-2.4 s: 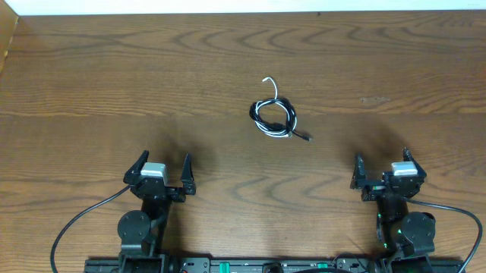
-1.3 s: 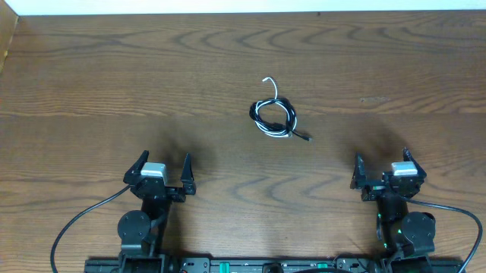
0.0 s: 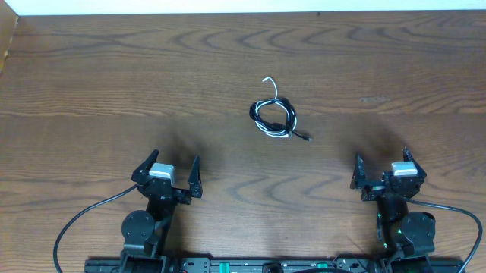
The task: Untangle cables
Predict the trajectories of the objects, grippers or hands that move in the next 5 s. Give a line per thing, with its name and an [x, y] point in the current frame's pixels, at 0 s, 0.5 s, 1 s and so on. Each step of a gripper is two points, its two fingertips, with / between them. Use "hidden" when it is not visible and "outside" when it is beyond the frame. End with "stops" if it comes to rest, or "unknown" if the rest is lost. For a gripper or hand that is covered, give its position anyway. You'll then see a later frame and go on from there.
black cable: [275, 118] [275, 118] [275, 118] [275, 118] [275, 118] [275, 118] [275, 118] [275, 118] [275, 118] [276, 123] [278, 130]
white cable: [275, 114] [275, 114] [275, 114] [275, 114] [275, 114] [275, 114] [275, 114] [275, 114] [275, 114] [277, 120] [279, 127]
robot's left gripper: [161, 151]/[200, 159] [161, 151]/[200, 159] [161, 151]/[200, 159] [161, 152]/[200, 160] [159, 143]/[199, 151] [172, 117]/[210, 124] [212, 96]/[248, 107] [240, 103]/[261, 102] [256, 124]/[270, 120] [266, 126]/[267, 126] [268, 120]/[270, 119]
robot's right gripper: [357, 154]/[401, 150] [357, 154]/[401, 150] [357, 154]/[400, 150] [355, 155]/[399, 150] [352, 156]/[395, 148] [354, 140]/[399, 130] [345, 115]/[387, 104] [330, 113]/[361, 105] [329, 116]/[354, 111] [328, 116]/[354, 111] [317, 113]/[339, 111]

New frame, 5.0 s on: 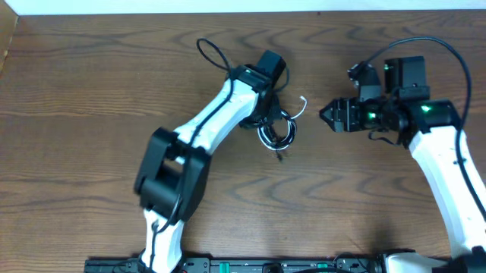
black cable: [277, 130] [279, 134] [279, 134] [279, 134] [278, 133] [277, 133] [278, 137] [279, 141] stops
white cable: [279, 127] [282, 132] [282, 133] [282, 133] [281, 132] [281, 132] [282, 136] [284, 141] stops
robot's left gripper: [267, 122]/[268, 121] [282, 122]/[283, 123] [267, 114]/[273, 114] [271, 126]/[275, 125] [267, 129]/[269, 129] [269, 130]/[271, 130] [274, 132]/[275, 132] [271, 122]/[274, 123] [269, 134]/[276, 134] [270, 141]/[278, 142] [272, 143]/[274, 144]
robot's right gripper: [319, 113]/[342, 111] [298, 112]/[317, 115] [300, 115]/[322, 120] [304, 115]/[326, 120] [306, 117]/[328, 122] stops

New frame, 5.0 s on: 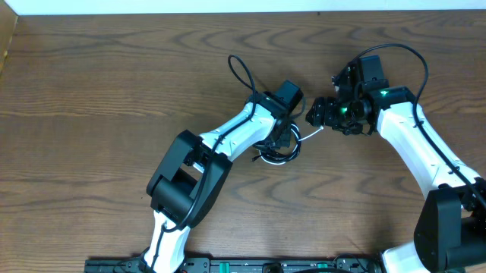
black cable: [279, 142] [275, 136] [272, 132] [270, 132] [272, 132] [278, 135] [291, 127] [308, 113] [309, 113] stops
white cable: [284, 141] [280, 137] [277, 134] [274, 133] [275, 132] [280, 135] [295, 128] [311, 114] [313, 114] stops
robot's left gripper: [272, 144]/[274, 144] [269, 130]/[271, 130] [267, 125]/[269, 126] [266, 125]/[268, 125] [259, 118]/[261, 118] [235, 109]/[237, 109] [246, 108]/[248, 108] [274, 105]/[277, 104] [293, 111]/[302, 107] [297, 116]/[307, 112] [302, 120]/[304, 119]
robot's right gripper: [307, 118]/[330, 123] [308, 120]/[332, 125] [288, 121]/[314, 124] [273, 126]/[291, 119] [281, 128]/[281, 128] [290, 131]/[290, 131] [308, 121]/[308, 121] [324, 111]/[324, 111] stops

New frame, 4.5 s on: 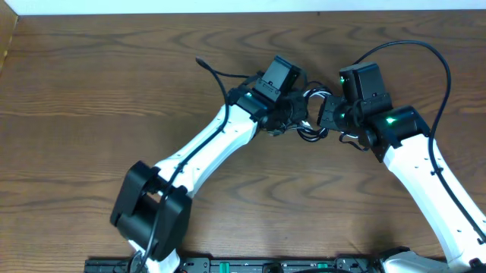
black cable: [311, 113] [311, 115] [310, 110] [302, 114] [293, 126] [290, 131] [291, 133] [297, 130] [301, 130] stops
white cable: [314, 114] [315, 116] [311, 112] [301, 116] [292, 121] [288, 128] [288, 130] [297, 130] [303, 132] stops
robot's left gripper: [297, 116]/[307, 112] [302, 120]/[304, 119] [296, 107]/[298, 106] [287, 94]/[288, 94] [264, 97]/[265, 97] [243, 110]/[244, 110] [249, 122]/[252, 123] [222, 99]/[250, 102] [274, 108]/[296, 118] [281, 116]/[299, 126] [298, 119]/[300, 120]
robot's right gripper: [326, 111]/[326, 111] [325, 114]/[325, 114] [327, 110]/[328, 110] [315, 120]/[315, 120] [303, 128]/[303, 128] [287, 129]/[287, 129] [301, 120]/[301, 120] [310, 119]/[310, 119] [314, 121]/[314, 121] stops

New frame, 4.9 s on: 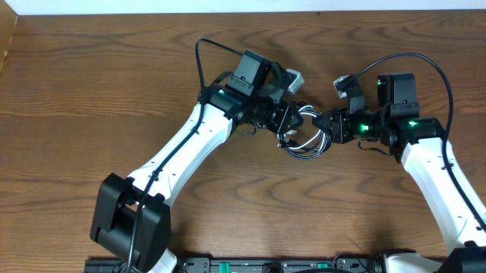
black cable: [304, 131] [296, 131] [288, 132] [282, 132] [279, 132] [272, 128] [273, 127] [269, 122] [273, 123] [275, 124] [270, 126]
white cable: [305, 132] [297, 131] [289, 130] [283, 130] [280, 129] [274, 125] [274, 124] [271, 119] [275, 120] [276, 121] [271, 123]
robot's left gripper: [296, 118]/[303, 122] [296, 120]/[297, 121] [278, 120]/[280, 121] [277, 120]/[279, 120] [277, 120]/[278, 120] [277, 120]/[278, 120] [276, 120]/[278, 120] [270, 114]/[271, 114] [273, 111]/[273, 110] stops
robot's right gripper: [314, 121]/[314, 121] [309, 120]/[329, 118] [307, 120]/[323, 117] [296, 132]/[308, 130] [294, 128]/[299, 126] [286, 127]/[290, 126] [292, 127]/[292, 127] [292, 121]/[305, 118] [289, 117]/[298, 109] [291, 115]/[297, 110] [288, 120]/[288, 120]

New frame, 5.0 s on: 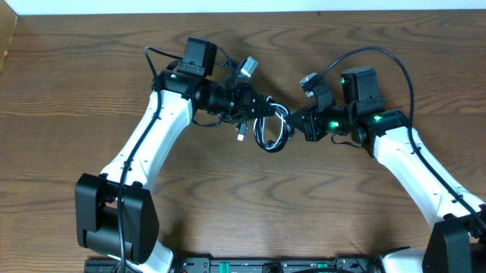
black cable: [270, 126] [244, 120] [253, 122] [267, 127] [300, 124] [316, 131] [324, 134] [327, 134] [328, 134] [329, 134] [331, 138]
white cable: [271, 123] [245, 118] [255, 119] [268, 124] [299, 117] [317, 126] [326, 129] [329, 129] [330, 129] [331, 129] [332, 134]
robot's left gripper: [273, 112]/[274, 112] [248, 107]/[249, 107] [255, 109]/[256, 109] [272, 114]/[273, 114] [266, 101]/[267, 100] [263, 105]/[264, 105] [277, 113]/[288, 111] [299, 129]/[318, 126] [308, 139]/[322, 137] [307, 140]/[314, 140] [312, 136]/[313, 136]
robot's right gripper: [288, 120]/[288, 120] [292, 130]/[292, 130] [292, 125]/[301, 121] [272, 128]/[285, 129] [311, 136]/[323, 140] [315, 137]/[324, 139] [343, 114]/[357, 121] [358, 122]/[373, 132] [355, 127]/[371, 137] [351, 129]/[367, 138] [347, 130]/[364, 137]

